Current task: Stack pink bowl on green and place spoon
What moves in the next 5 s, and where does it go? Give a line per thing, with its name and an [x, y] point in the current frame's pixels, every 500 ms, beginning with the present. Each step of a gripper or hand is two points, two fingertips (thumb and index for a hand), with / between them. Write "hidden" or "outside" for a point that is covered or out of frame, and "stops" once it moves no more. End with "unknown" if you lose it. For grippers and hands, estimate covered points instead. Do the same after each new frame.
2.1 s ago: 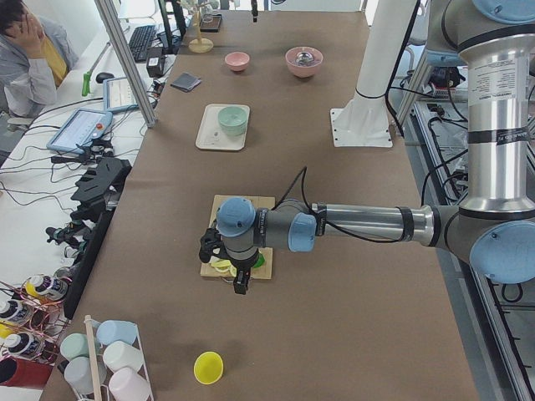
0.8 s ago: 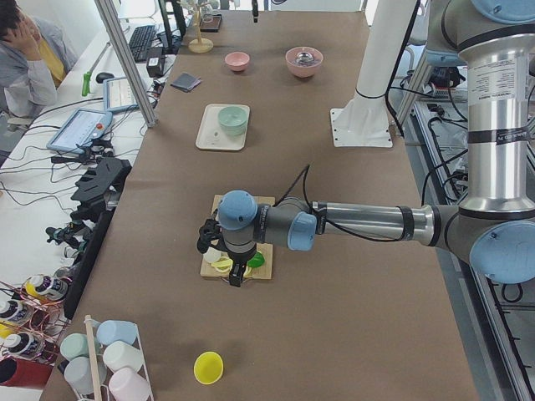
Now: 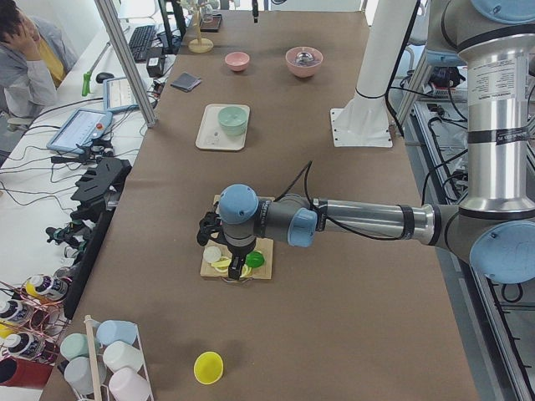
hand on the left: [8, 43]/[8, 29] [8, 43]/[9, 29] [8, 43]/[10, 29] [9, 43]/[12, 30] [10, 44]/[14, 31] [10, 44]/[14, 31] [10, 44]/[14, 31] [10, 44]/[14, 31] [10, 44]/[14, 30] [9, 37]/[13, 22] [9, 33]/[14, 17]
hand on the right: [33, 25]/[20, 13] [33, 25]/[21, 14] [33, 26]/[22, 15] [34, 27]/[24, 17] [36, 29]/[26, 19] [36, 29]/[27, 19] [36, 29]/[27, 19] [36, 29]/[27, 19] [36, 29]/[27, 19] [18, 36]/[10, 25] [8, 38]/[1, 28]
robot's left gripper: [238, 273]/[247, 245] [241, 270]/[248, 241] [240, 267]/[247, 239] [240, 269]/[248, 241] [242, 269]/[248, 241] [243, 266]/[247, 238] [243, 256]/[244, 229] [241, 233]/[238, 210] [240, 227]/[236, 204] [240, 226]/[236, 203] [243, 218]/[236, 198]
robot's right gripper: [256, 21]/[255, 13] [257, 21]/[255, 14] [257, 21]/[255, 14] [257, 22]/[255, 15] [258, 23]/[256, 16] [257, 24]/[255, 17] [257, 26]/[255, 19] [247, 39]/[248, 32] [242, 53]/[244, 46] [240, 57]/[242, 52] [235, 56]/[236, 56]

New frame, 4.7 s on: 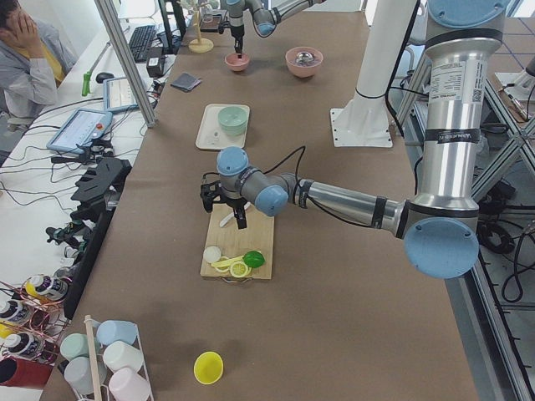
small pink bowl: [237, 61] [229, 69] [221, 77] [228, 90] [232, 98] [232, 100] [232, 105] [232, 112] stops
white spoon: [235, 214] [235, 214] [235, 214] [235, 214] [235, 214] [235, 214] [233, 209] [230, 199] [227, 165] [224, 125] [229, 119]
hand on the left: [8, 34]/[13, 18] [9, 33]/[15, 16] [10, 31]/[17, 15] [12, 30]/[18, 14] [14, 30]/[21, 14] [17, 31]/[24, 14] [19, 31]/[26, 13] [19, 30]/[27, 13] [16, 30]/[21, 13] [12, 31]/[15, 14] [12, 33]/[16, 16]
robot's left gripper: [241, 225]/[236, 203] [246, 216]/[238, 198] [242, 217]/[236, 205] [239, 219]/[234, 210] [237, 219]/[234, 213] [236, 216]/[235, 215] [235, 212]/[234, 211] [232, 203]/[232, 202] [225, 160]/[225, 159] [224, 125]/[223, 124] [230, 112]/[229, 110]
robot's right gripper: [240, 57]/[241, 54] [231, 58]/[231, 58] [228, 72]/[228, 72] [234, 86]/[235, 86] [239, 94]/[240, 93] [239, 95]/[239, 94] [237, 96]/[237, 96] [236, 101]/[237, 100] [234, 100]/[240, 95] [233, 66]/[239, 61] [234, 56]/[239, 52]

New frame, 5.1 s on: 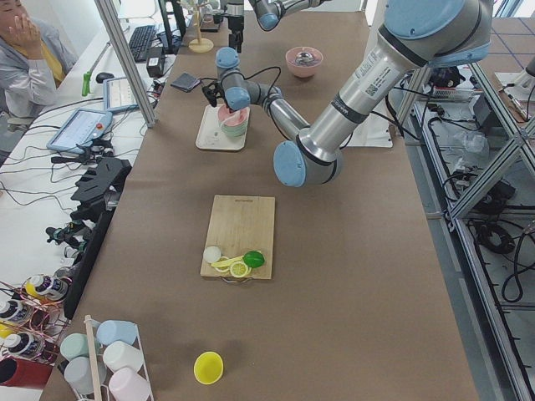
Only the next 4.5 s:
hand on the left: [13, 33]/[17, 17] [18, 36]/[25, 21] [24, 38]/[32, 24] [26, 36]/[34, 26] [28, 34]/[36, 26] [28, 34]/[35, 25] stops
robot's left gripper: [231, 112]/[229, 109] [237, 125]/[227, 109] [236, 174]/[234, 153] [230, 252]/[240, 228] [234, 291]/[245, 263] [240, 293]/[248, 264] [240, 286]/[246, 256] [236, 282]/[243, 253] stops
robot's right gripper: [234, 56]/[239, 52] [232, 50]/[238, 45] [236, 31]/[238, 26] [249, 19]/[247, 12] [258, 17]/[255, 10] stops

